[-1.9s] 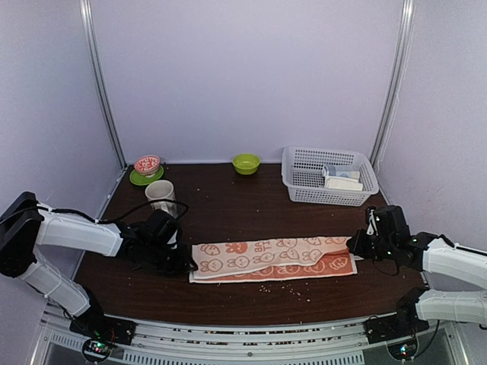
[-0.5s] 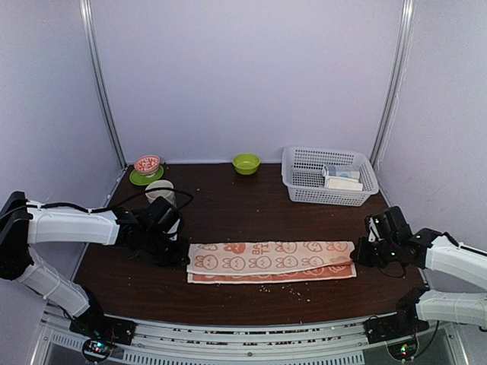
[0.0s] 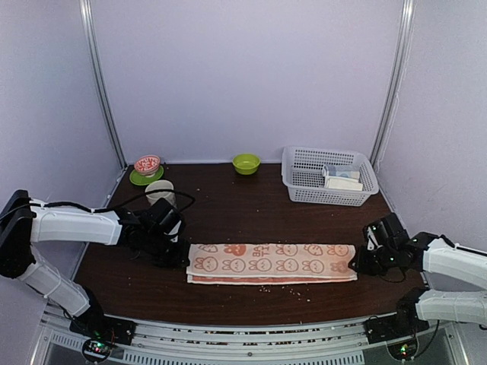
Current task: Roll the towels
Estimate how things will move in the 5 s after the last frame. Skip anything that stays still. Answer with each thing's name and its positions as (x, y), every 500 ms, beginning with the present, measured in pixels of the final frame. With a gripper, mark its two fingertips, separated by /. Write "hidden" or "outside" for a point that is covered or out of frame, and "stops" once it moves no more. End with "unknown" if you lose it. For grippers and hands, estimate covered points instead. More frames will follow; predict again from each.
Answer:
robot's left gripper: (188, 263)/(188, 263) (184, 263)/(189, 263) (182, 262)/(192, 262) (189, 266)/(192, 265) (189, 260)/(189, 260) (184, 268)/(184, 268) (181, 268)/(188, 268) (224, 261)/(224, 261) (207, 279)/(207, 279) (185, 276)/(195, 277) (224, 243)/(228, 243)
robot's right gripper: (349, 265)/(354, 266) (351, 263)/(358, 265) (352, 269)/(357, 271) (353, 271)/(355, 271) (358, 268)/(358, 268) (364, 268)/(364, 268) (357, 259)/(373, 264) (330, 241)/(342, 246) (316, 258)/(330, 262) (306, 242)/(326, 246) (319, 223)/(333, 226)

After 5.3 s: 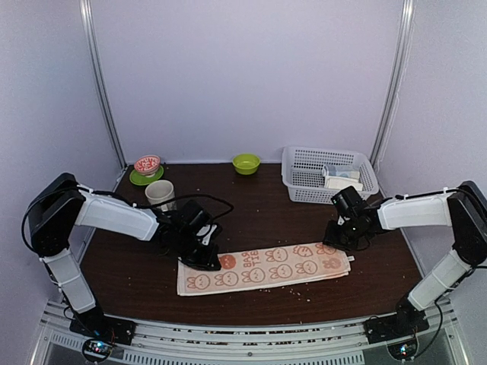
orange bunny-print towel: (263, 268) (264, 268) (265, 267) (265, 267) (272, 268) (280, 263) (267, 269) (260, 271) (254, 273) (250, 274) (250, 273)
robot's left gripper: (218, 268)/(220, 268) (219, 268)/(220, 268) (220, 268)/(222, 268) (223, 268)/(225, 268) (222, 269)/(223, 269) (225, 252)/(228, 252) (204, 261)/(208, 262) (198, 263)/(202, 263) (197, 265)/(200, 265) (196, 266)/(199, 266) (198, 260)/(212, 260)
robot's right gripper: (324, 241)/(334, 245) (327, 234)/(343, 241) (345, 265)/(361, 271) (341, 265)/(350, 268) (353, 253)/(354, 253) (334, 226)/(335, 226) (270, 260)/(271, 260) (243, 259)/(243, 259) (234, 274)/(235, 274) (214, 285)/(229, 277) (262, 249)/(278, 246)

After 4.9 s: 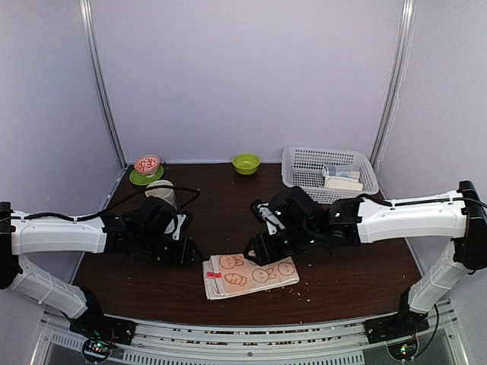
orange bunny-print towel: (250, 273) (250, 273) (249, 272) (244, 271) (238, 271) (239, 271) (242, 270) (243, 272) (243, 272) (246, 272) (250, 271)
robot's left gripper: (192, 259)/(204, 260) (209, 266)/(229, 263) (218, 267)/(220, 267) (213, 258)/(214, 258) (202, 271)/(203, 271) (199, 270)/(199, 270) (206, 270)/(206, 270) (190, 267)/(208, 268) (215, 266)/(216, 266) (213, 275)/(213, 275) (216, 274)/(216, 274)
robot's right gripper: (245, 255)/(261, 250) (266, 251)/(281, 250) (273, 249)/(288, 249) (273, 252)/(288, 252) (276, 264)/(289, 266) (281, 269)/(281, 269) (287, 264)/(288, 264) (286, 263)/(303, 261) (278, 256)/(292, 256) (281, 262)/(293, 265) (288, 266)/(289, 266)

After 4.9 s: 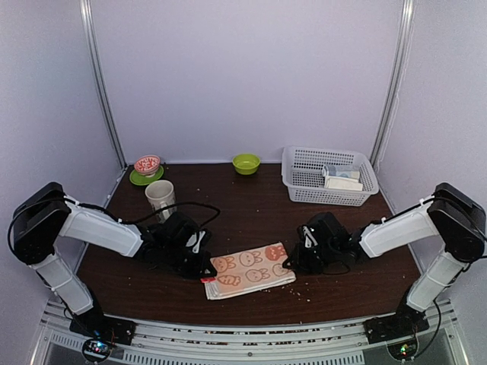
orange bunny-print towel: (248, 271) (256, 270) (262, 269) (257, 270) (252, 271) stops
robot's left gripper: (215, 274)/(215, 274) (227, 272)/(228, 272) (232, 272)/(233, 272) (230, 272)/(233, 272) (228, 253)/(238, 254) (262, 246)/(262, 246) (271, 248)/(272, 248) (270, 254)/(270, 254) stops
robot's right gripper: (284, 266)/(287, 267) (297, 252)/(298, 252) (284, 262)/(285, 262) (273, 269)/(278, 268) (265, 272)/(276, 270) (264, 272)/(275, 270) (264, 271)/(275, 269) (266, 269)/(283, 266) (282, 274)/(296, 272) (277, 280)/(293, 276) (284, 266)/(297, 268)

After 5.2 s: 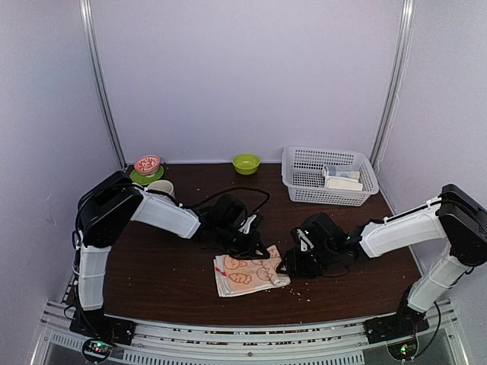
orange bunny-print towel: (250, 271) (256, 271) (278, 259) (273, 263) (271, 263) (269, 264) stops
robot's left gripper: (268, 257)/(268, 257) (265, 257)/(267, 257) (261, 249)/(266, 248) (259, 258)/(261, 258) (259, 259)/(259, 259) (259, 259)/(259, 259) (254, 261)/(256, 261) (254, 248)/(257, 248) (265, 249)/(268, 248) stops
robot's right gripper: (277, 270)/(289, 273) (283, 269)/(284, 269) (301, 252)/(302, 252) (296, 254)/(297, 253) (287, 257)/(288, 256) (274, 263)/(279, 260) (265, 270)/(275, 266) (257, 270)/(273, 266) (255, 269)/(271, 266) (258, 271)/(276, 264) (281, 258)/(298, 256)

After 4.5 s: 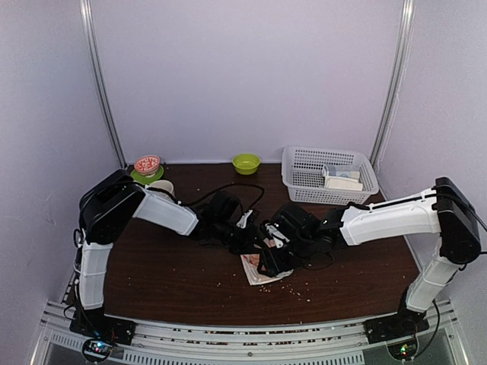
orange bunny-print towel: (266, 262) (266, 261) (265, 261) (264, 261) (268, 258) (275, 253) stops
robot's left gripper: (267, 250)/(267, 250) (267, 249)/(267, 249) (264, 251)/(265, 251) (262, 252)/(263, 252) (259, 253)/(259, 253) (250, 252)/(251, 252) (254, 246)/(255, 246) (268, 241)/(268, 241) (269, 247)/(269, 247) stops
robot's right gripper: (259, 270)/(277, 264) (281, 261)/(298, 258) (277, 268)/(295, 262) (278, 260)/(293, 263) (276, 265)/(278, 265) (285, 256)/(287, 255) (285, 258)/(287, 256) (281, 257)/(283, 256) (271, 259)/(282, 253) (293, 248)/(308, 246) (285, 252)/(300, 252)

